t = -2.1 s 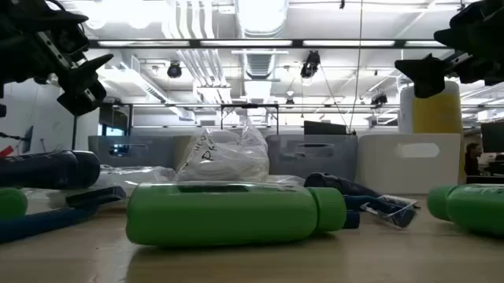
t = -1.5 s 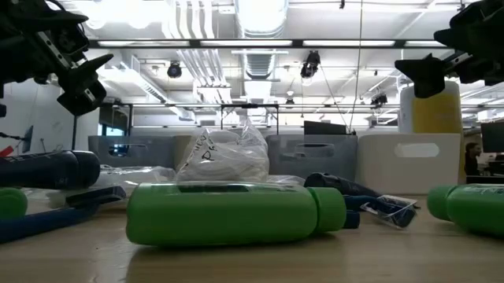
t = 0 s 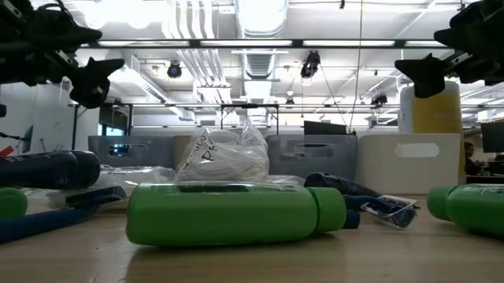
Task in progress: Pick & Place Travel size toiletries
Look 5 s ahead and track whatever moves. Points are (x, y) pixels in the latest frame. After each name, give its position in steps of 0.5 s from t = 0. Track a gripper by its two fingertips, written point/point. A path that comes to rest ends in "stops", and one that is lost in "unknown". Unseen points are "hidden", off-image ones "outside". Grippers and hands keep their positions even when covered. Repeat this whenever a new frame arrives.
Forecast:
robot's right gripper: (433, 39)/(395, 67) (433, 39)/(395, 67) (428, 42)/(393, 65) outside/(394, 46) outside/(401, 2) outside outside outside (484, 4)/outside outside outside

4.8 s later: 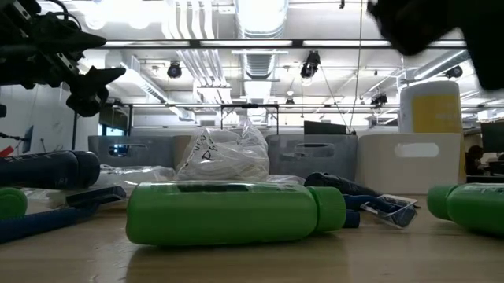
green travel bottle: (485, 209) (485, 209) (485, 209) (485, 209) (483, 208) (484, 207) (501, 181) (481, 88) (439, 54) (377, 97) hidden
robot's right gripper: (497, 97)/outside (489, 229)/outside outside outside outside outside outside (469, 58)/(491, 69) (411, 53)/(429, 56) (361, 117)/(374, 120) (381, 152)/(400, 153)

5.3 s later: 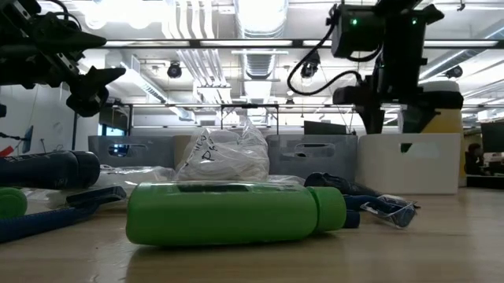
dark toiletry tube: (351, 191) (351, 191) (351, 191) (351, 191) (351, 191) (353, 192) (350, 176) (335, 135) (319, 94) hidden hidden
robot's right gripper: (374, 150)/(403, 151) (366, 91)/(405, 104) (398, 73)/(423, 95) (354, 95)/(365, 113) (359, 156)/(345, 159) (351, 192)/(321, 184) (351, 216)/(332, 210) (353, 126)/(349, 129) (307, 76)/(320, 80) (289, 133)/(303, 137) (271, 115)/(297, 124)

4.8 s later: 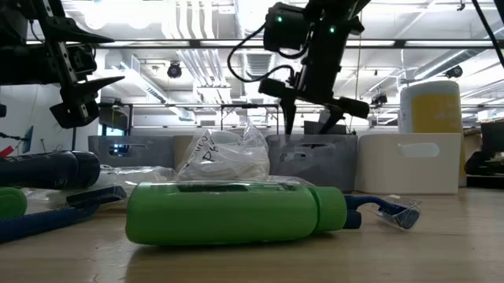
green travel bottle: (234, 213) (234, 213) (234, 213) (234, 213) (233, 214) (227, 217) (225, 219) stops
blue disposable razor: (359, 208) (359, 208) (359, 208) (359, 208) (358, 207) (357, 201) (375, 188) (351, 122) (297, 73) (263, 51) (255, 41)
blue disposable razor: (309, 216) (309, 216) (309, 216) (309, 216) (309, 216) (316, 216) (336, 217) stops
robot's left gripper: (121, 87)/(115, 53) (121, 87)/(115, 53) (121, 89)/(117, 55) (121, 90)/(117, 56) (121, 90)/(117, 57) (121, 90)/(117, 57) (121, 91)/(119, 58) (127, 93)/(126, 61) (131, 40)/(121, 15) (166, 40)/(156, 17) (207, 28)/outside
robot's right gripper: (287, 141)/(310, 146) (278, 60)/(299, 85) (377, 111)/(372, 136) (375, 182)/(357, 184) (357, 206)/(344, 202) (357, 205)/(352, 204) (397, 186)/(391, 186) (375, 122)/(374, 123) (307, 65)/(309, 67) (268, 51)/(270, 54) (262, 41)/(263, 44)

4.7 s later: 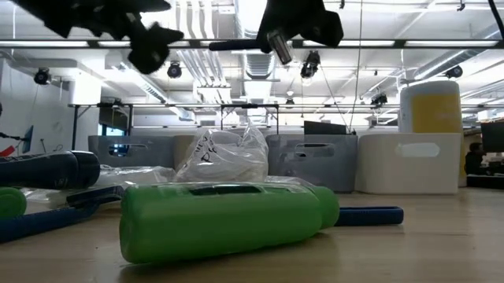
blue disposable razor: (254, 46) (255, 38) (258, 37) (262, 44) (261, 45) (262, 45) (262, 46) (261, 46) (260, 53) (237, 71) (201, 92)
robot's left gripper: (183, 35)/(171, 8) (218, 43)/(202, 18) (234, 62)/(221, 40) (237, 56)/(221, 32) (235, 59)/(228, 47) (242, 45)/(235, 33) (240, 65)/(234, 55) (238, 61)/(231, 52) (236, 62)/(234, 60) (230, 88)/(230, 87) (199, 89)/(200, 87)
robot's right gripper: (263, 47)/(264, 49) (263, 39)/(265, 43) (261, 28)/(263, 32) (272, 48)/(274, 51) (273, 47)/(274, 50) (274, 46)/(275, 50) (274, 47)/(276, 51) (274, 48)/(276, 51) (273, 46)/(276, 54) (268, 23)/(279, 43) (299, 8)/(317, 21)

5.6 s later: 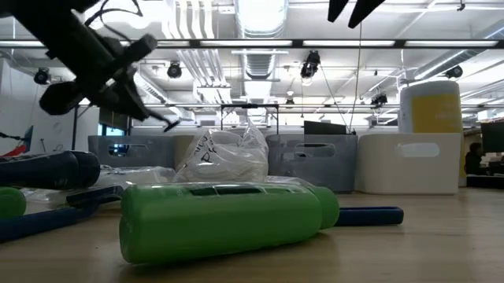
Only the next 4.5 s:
green travel bottle: (225, 220) (225, 220) (225, 220) (225, 220) (225, 220) (225, 220) (225, 220) (230, 219) (235, 217) (239, 216)
blue disposable razor: (157, 118) (132, 142) hidden hidden hidden hidden hidden hidden hidden hidden
robot's left gripper: (143, 116)/(145, 114) (133, 138)/(141, 135) (135, 133)/(153, 125) (169, 64)/(176, 44) (163, 57)/(163, 34) (160, 58)/(159, 34) (160, 58)/(158, 35) (155, 49)/(150, 24) outside outside
robot's right gripper: (332, 23)/(350, 29) (333, 23)/(354, 29) (336, 24)/(357, 30) (387, 2)/(389, 24) (409, 96)/(371, 108) (383, 187)/(350, 183) (379, 235)/(358, 227) (373, 209)/(371, 208) (294, 24)/(295, 26) outside

